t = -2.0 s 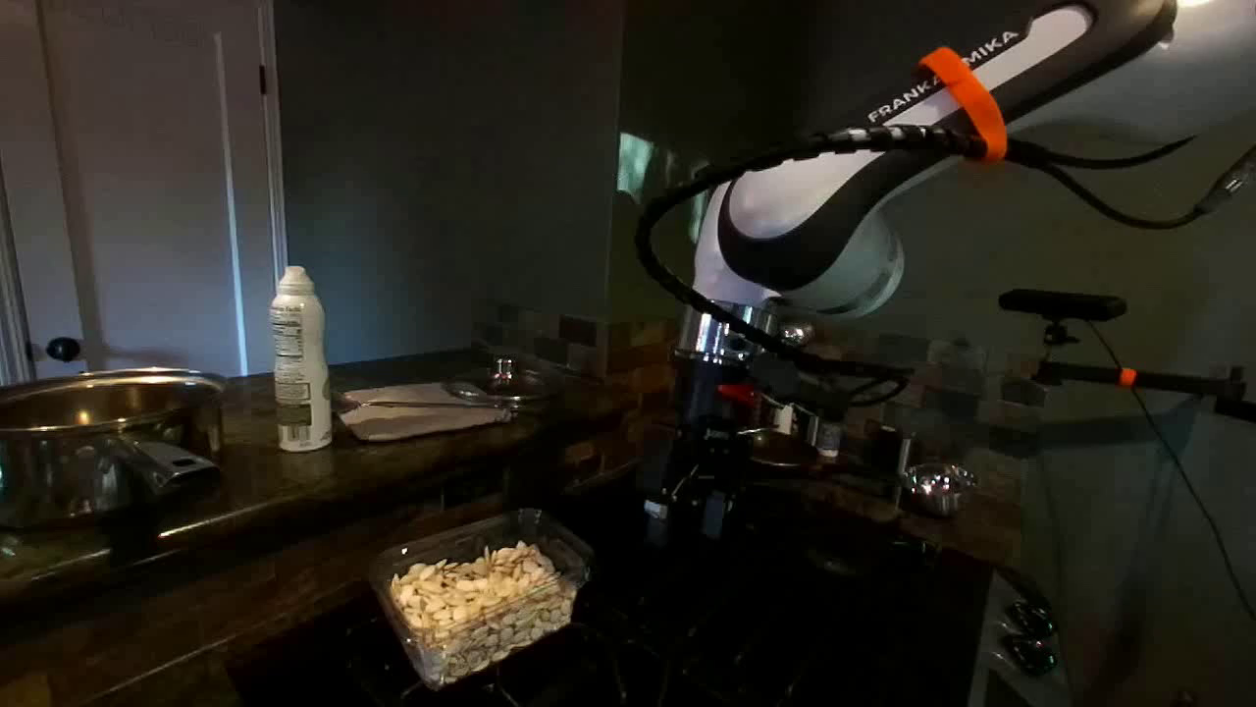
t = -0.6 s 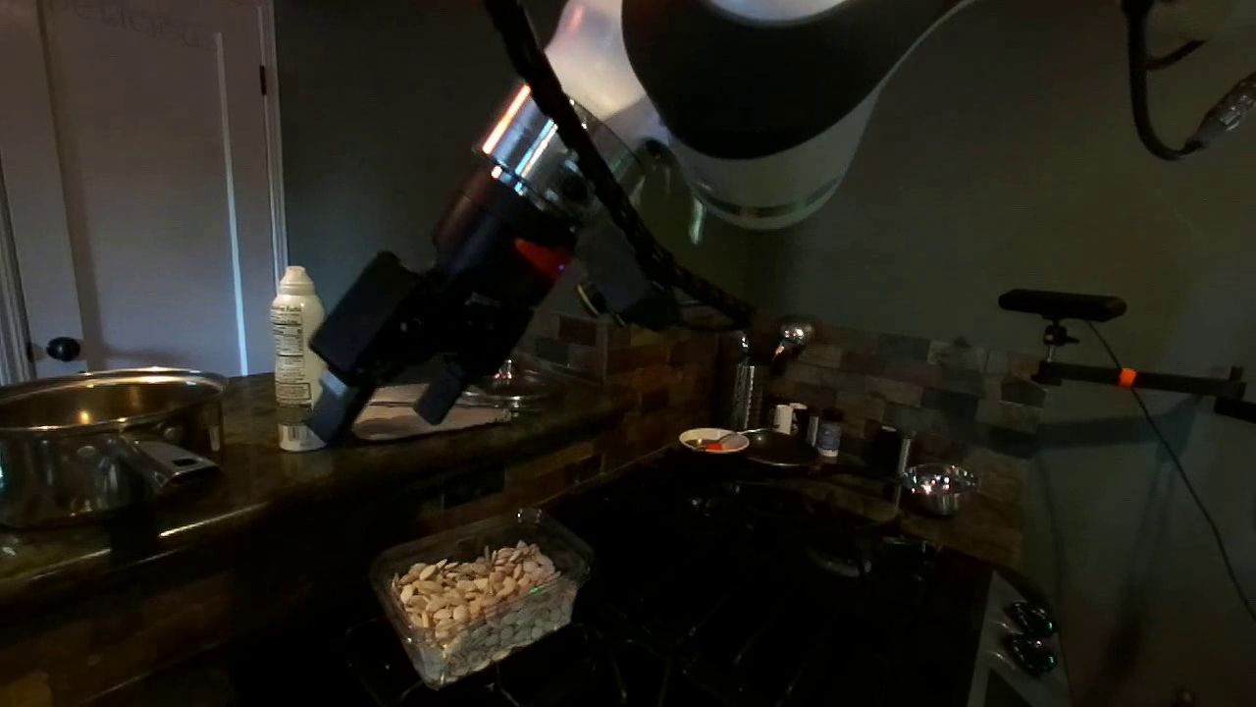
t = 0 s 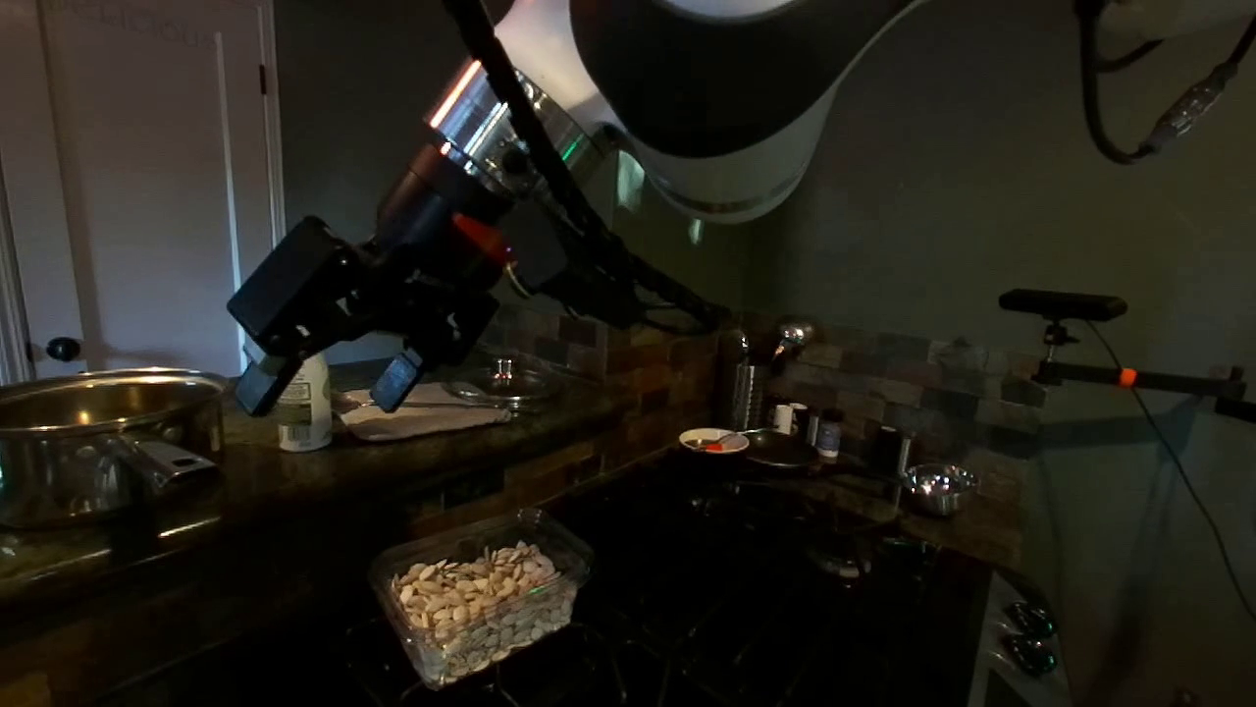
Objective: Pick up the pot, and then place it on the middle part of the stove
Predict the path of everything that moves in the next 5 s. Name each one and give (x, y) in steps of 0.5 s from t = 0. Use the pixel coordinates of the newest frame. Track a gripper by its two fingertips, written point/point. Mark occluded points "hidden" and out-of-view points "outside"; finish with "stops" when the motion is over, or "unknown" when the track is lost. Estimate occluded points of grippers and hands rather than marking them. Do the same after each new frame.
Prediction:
gripper: (378, 402)/(256, 405) (350, 308)/(212, 283) (332, 172)/(176, 166) (340, 155)/(186, 156) (237, 174)/(96, 223) (245, 279)/(156, 358) (271, 316)/(175, 389) (310, 370)/(196, 433) (283, 333)/(146, 377) (259, 386)/(117, 434) (232, 408)/(80, 443)

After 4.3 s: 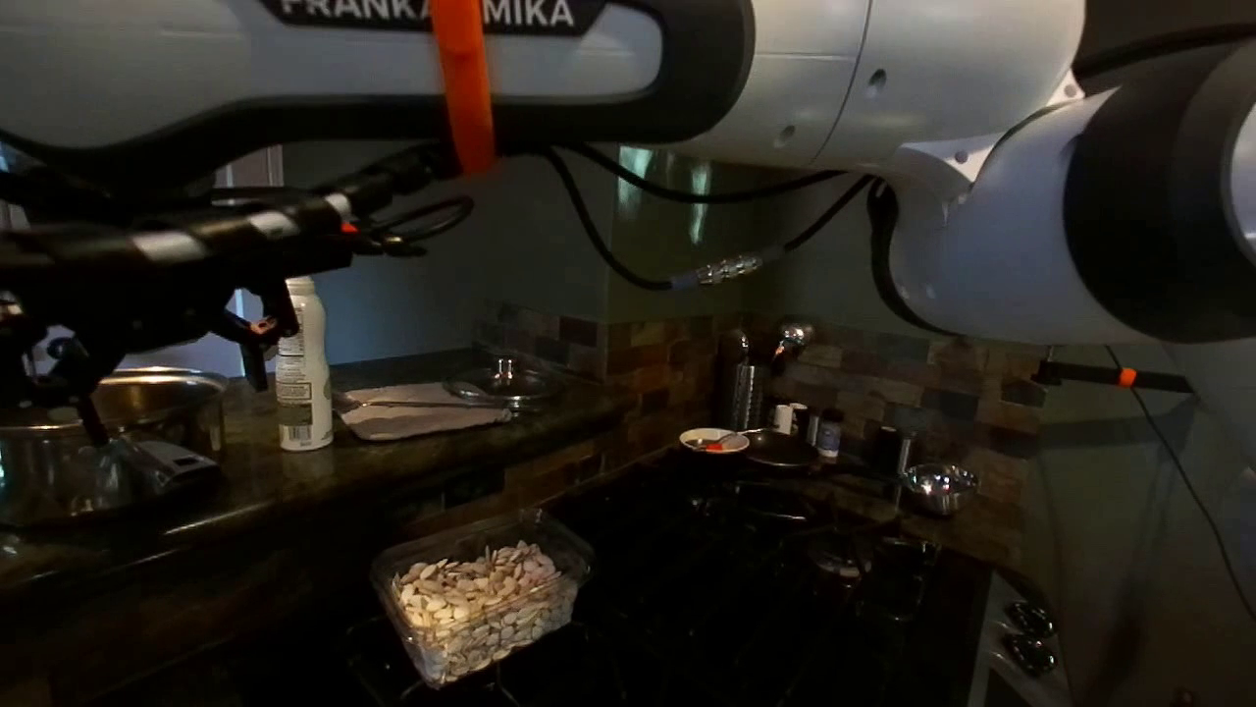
stainless steel pot: (106, 446) (106, 446) (106, 446) (106, 446) (106, 446) (106, 446) (109, 442) (113, 421) (117, 396) (101, 320) (81, 237)
gripper: (255, 380)/(111, 427) (249, 391)/(102, 434) (231, 437)/(85, 472) (184, 463)/(62, 494) (180, 458)/(131, 471) (215, 459)/(99, 497) (197, 461)/(123, 482) (171, 478)/(157, 481) (153, 421)/(138, 423) (111, 366)/(95, 367) (133, 257)/(118, 256)

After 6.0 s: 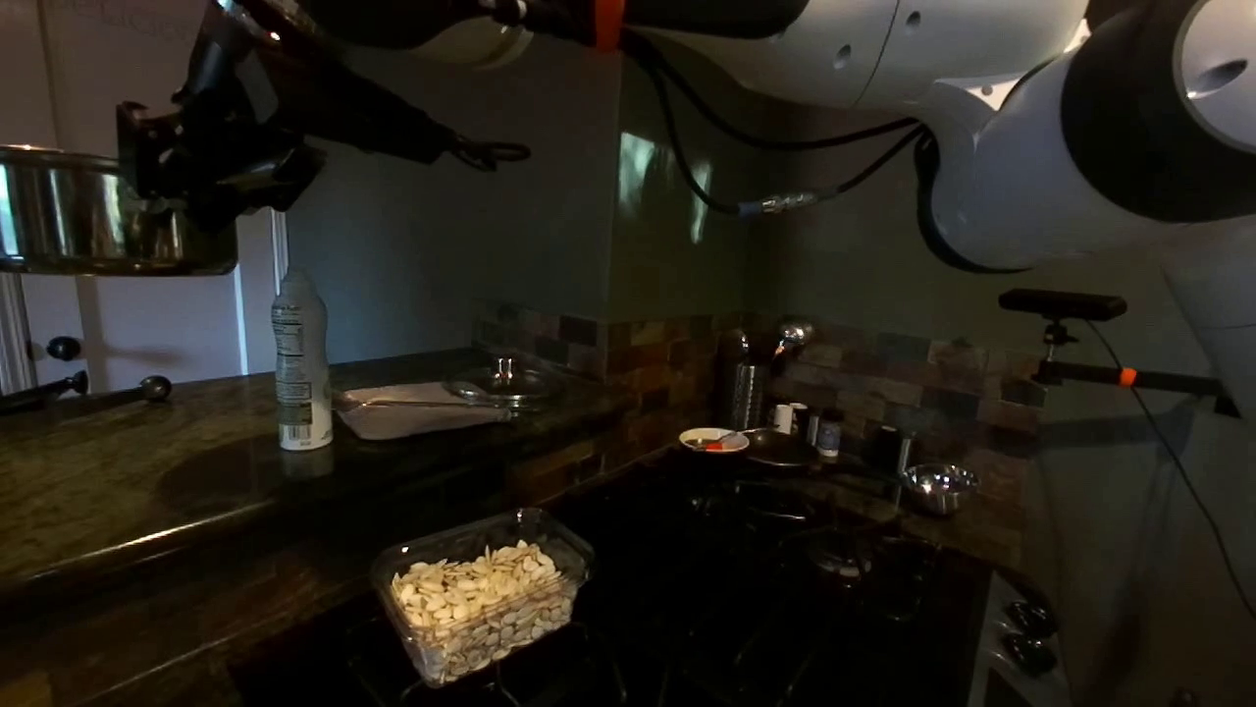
stainless steel pot: (114, 210) (240, 211) (312, 192) (387, 204) (461, 215) (488, 225) (539, 252) (630, 288) (673, 317) (688, 342) (703, 367)
white spray can: (300, 361) (323, 362) (396, 399) stops
gripper: (209, 232)/(197, 232) (329, 233)/(320, 231) (381, 215)/(375, 212) (421, 205)/(415, 202) (526, 228)/(522, 227) (562, 239)/(558, 238) (601, 266)/(598, 266) (712, 307)/(710, 307) (756, 317)/(756, 316) (754, 327)/(753, 327) (778, 384)/(777, 385)

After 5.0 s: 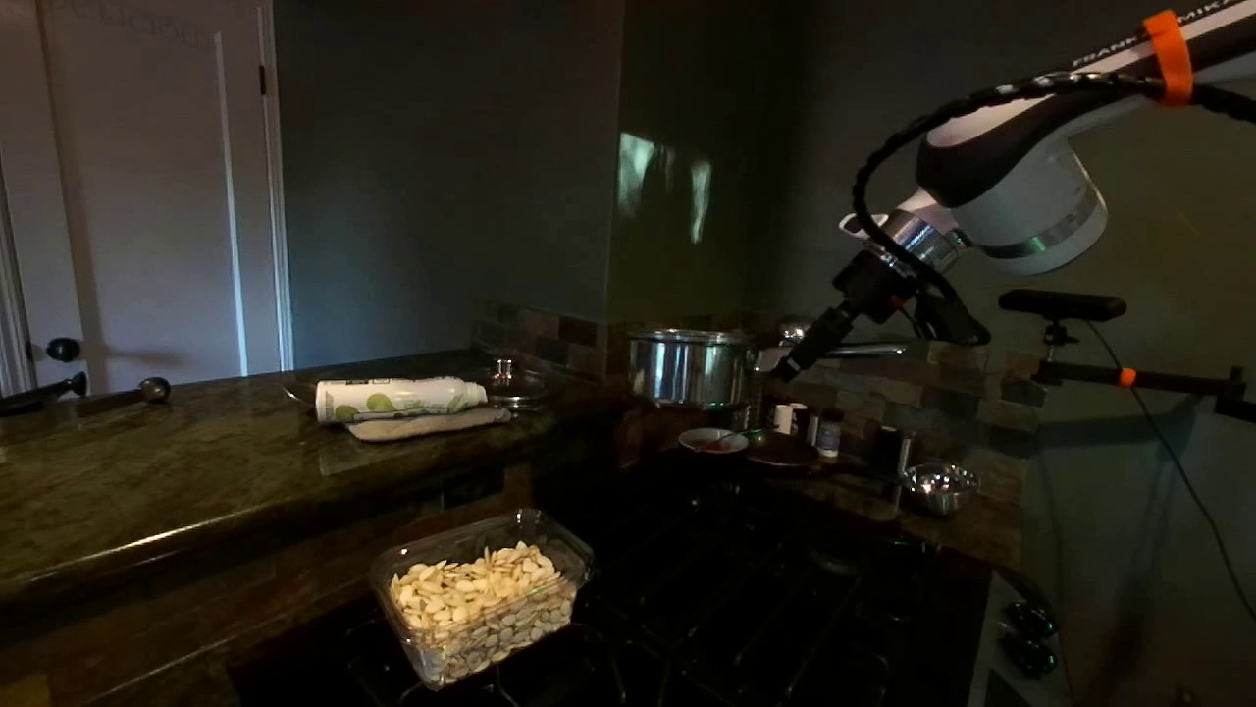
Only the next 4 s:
stainless steel pot: (703, 367) (678, 393) (671, 425) (674, 448) (669, 467) (658, 493) (659, 507) stops
gripper: (778, 384)/(777, 385) (759, 416)/(759, 418) (736, 446)/(736, 448) (754, 465)/(754, 467) (740, 483)/(740, 485) (730, 508)/(730, 511) (733, 523)/(733, 527) (735, 513)/(738, 537) (756, 484)/(770, 510)

